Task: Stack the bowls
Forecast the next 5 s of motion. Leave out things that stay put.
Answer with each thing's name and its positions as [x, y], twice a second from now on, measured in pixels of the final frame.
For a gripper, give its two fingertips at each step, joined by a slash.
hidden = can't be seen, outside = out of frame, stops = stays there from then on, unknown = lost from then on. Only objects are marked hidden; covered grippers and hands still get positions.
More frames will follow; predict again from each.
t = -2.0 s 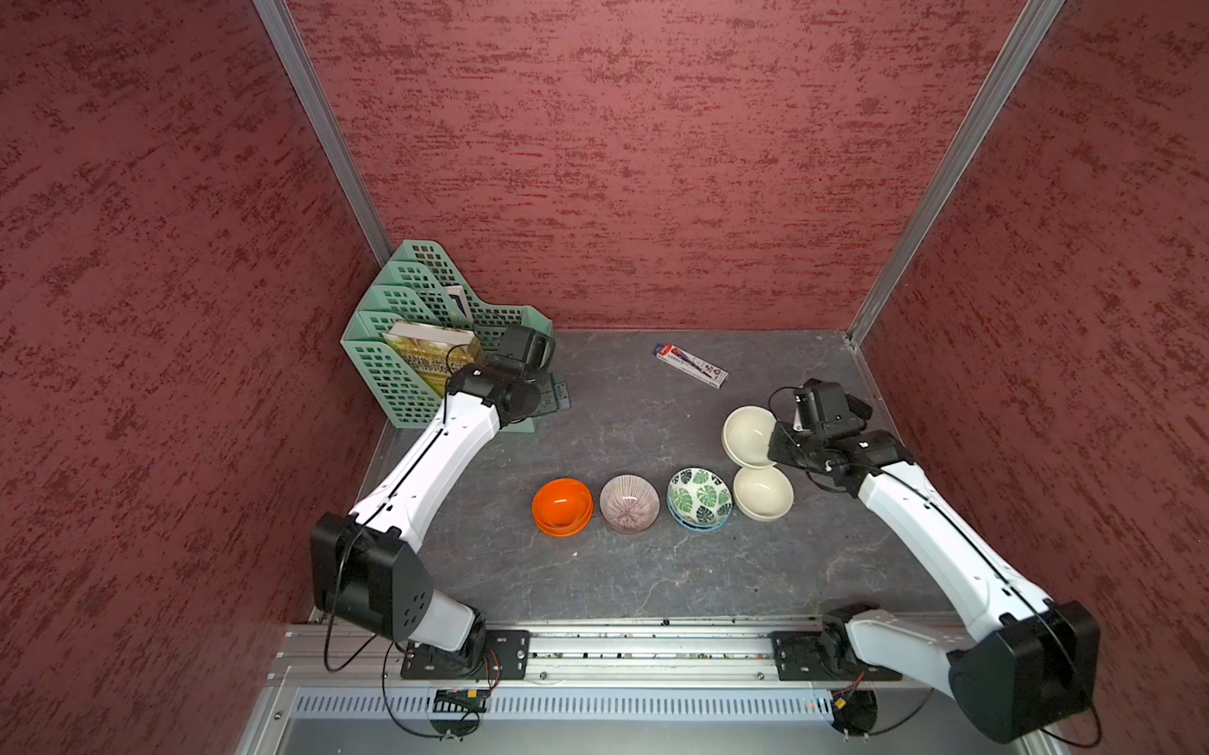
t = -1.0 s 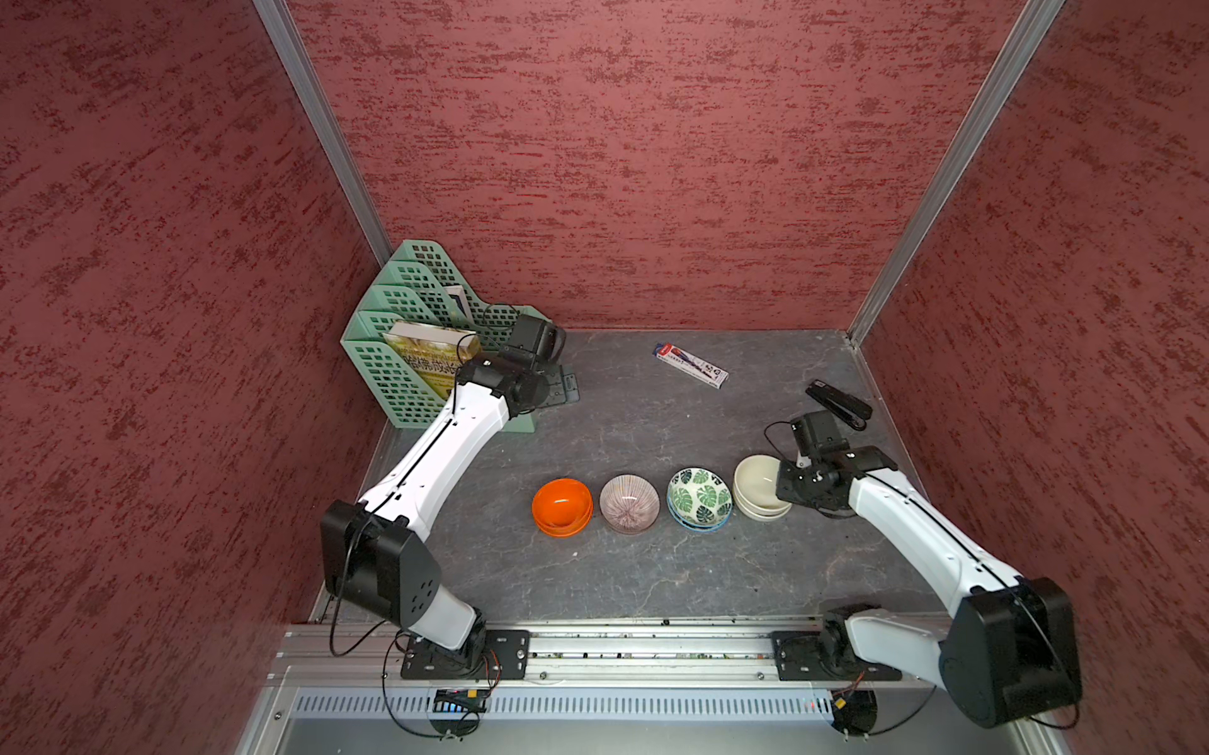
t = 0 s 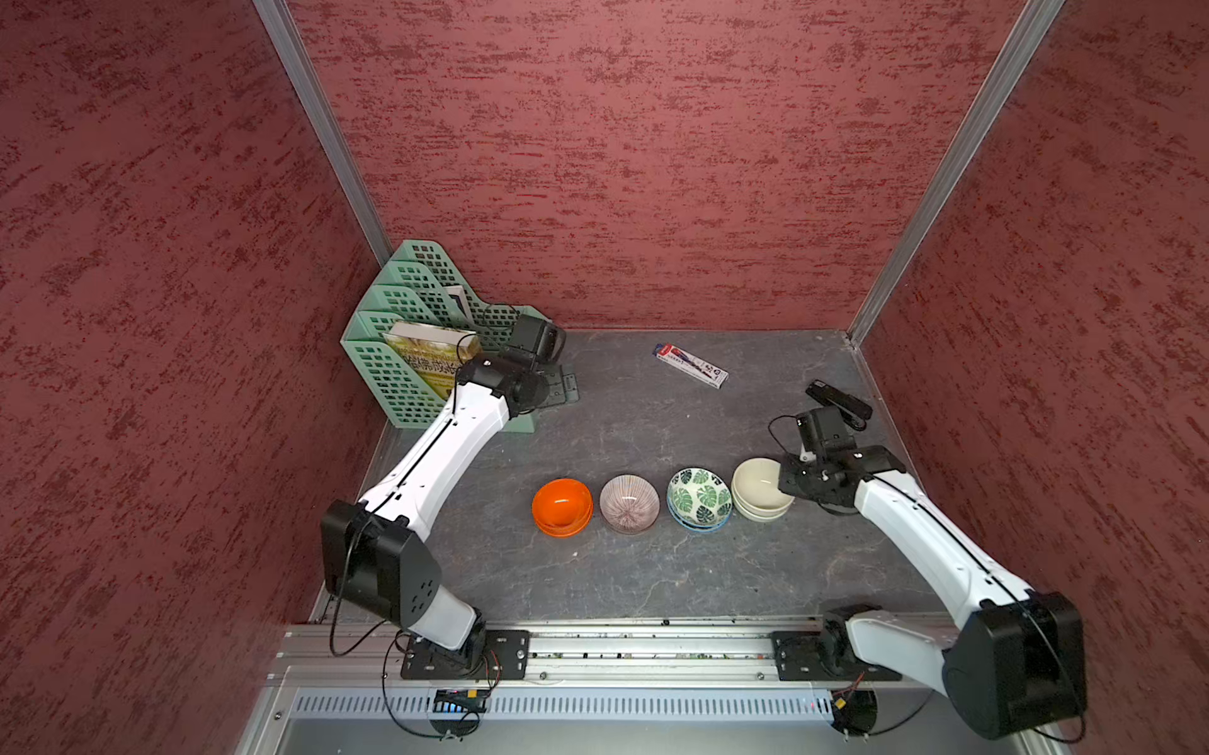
robot's left gripper: [519, 397]/[567, 387] [519, 397]/[567, 387] [519, 397]/[567, 387] [551, 404]/[600, 400] [544, 403]/[594, 399] [539, 401]/[588, 396] [538, 401]/[587, 396] [536, 400]/[584, 394] [535, 401]/[583, 395] [547, 411]/[595, 408] [527, 408]/[576, 400]
robot's right gripper: [786, 480]/[803, 484] [794, 483]/[799, 484] [791, 484]/[801, 487] [783, 472]/[794, 474] [744, 492]/[757, 491] [746, 494]/[756, 493] [745, 498]/[753, 498] [744, 502]/[751, 501] [743, 490]/[756, 489] [689, 490]/[701, 485] [665, 501]/[675, 496]

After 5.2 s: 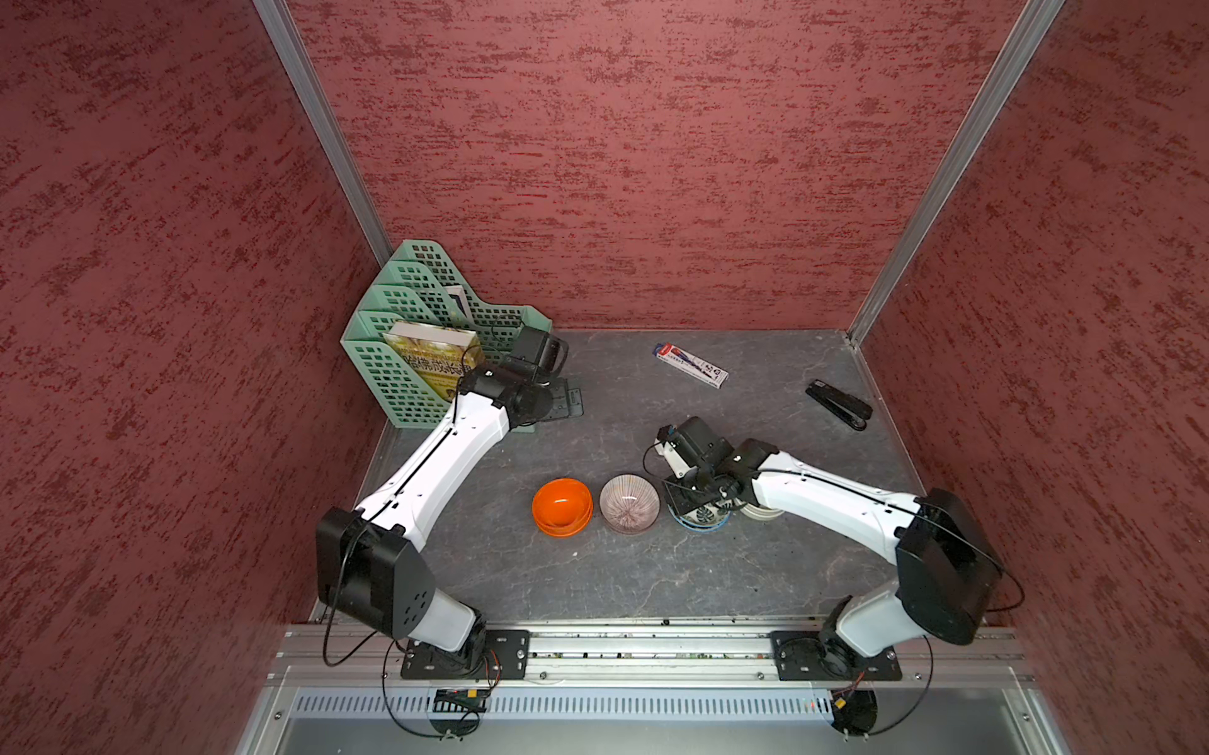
robot's left gripper: [526, 410]/[574, 401] [524, 411]/[572, 403] [523, 410]/[572, 402] [509, 435]/[558, 427] [488, 440]/[533, 421] stops
robot's right gripper: [666, 500]/[673, 497] [666, 499]/[670, 497] [661, 488]/[674, 483] [621, 493]/[631, 486] [571, 516]/[581, 505] [561, 528]/[569, 518] [562, 529]/[568, 522] [562, 531]/[569, 521] [589, 507]/[596, 499] [606, 516]/[612, 511] [605, 517]/[610, 511]

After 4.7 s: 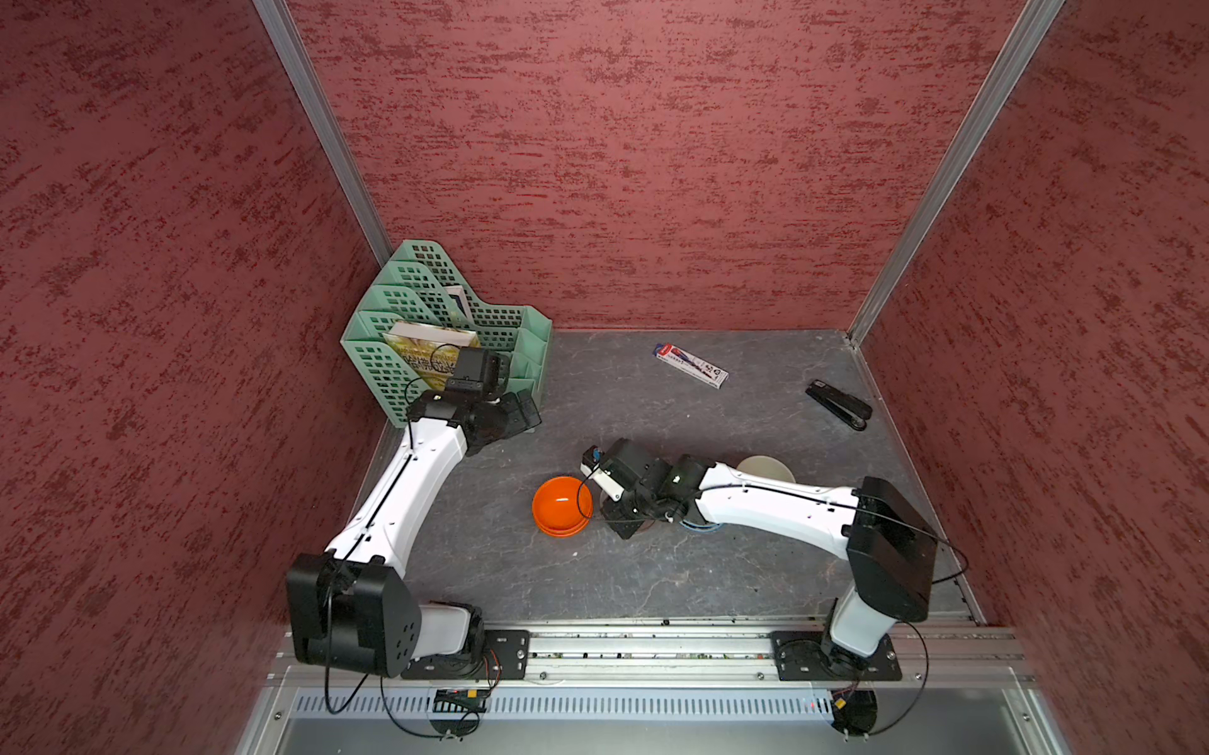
robot's left gripper: [488, 435]/[533, 415] [489, 435]/[534, 415] [489, 431]/[534, 411] [487, 419]/[534, 404] [472, 420]/[519, 414] [456, 427]/[503, 417] [466, 429]/[511, 420] [470, 421]/[515, 416] stops
robot's right gripper: [606, 516]/[611, 511] [605, 518]/[610, 513] [604, 516]/[614, 506] [675, 424]/[719, 412] [782, 416]/[829, 425] [790, 407]/[837, 414] [781, 422]/[825, 427] [780, 421]/[824, 427] [780, 420]/[824, 425] [777, 421]/[821, 424] [771, 421]/[814, 421]

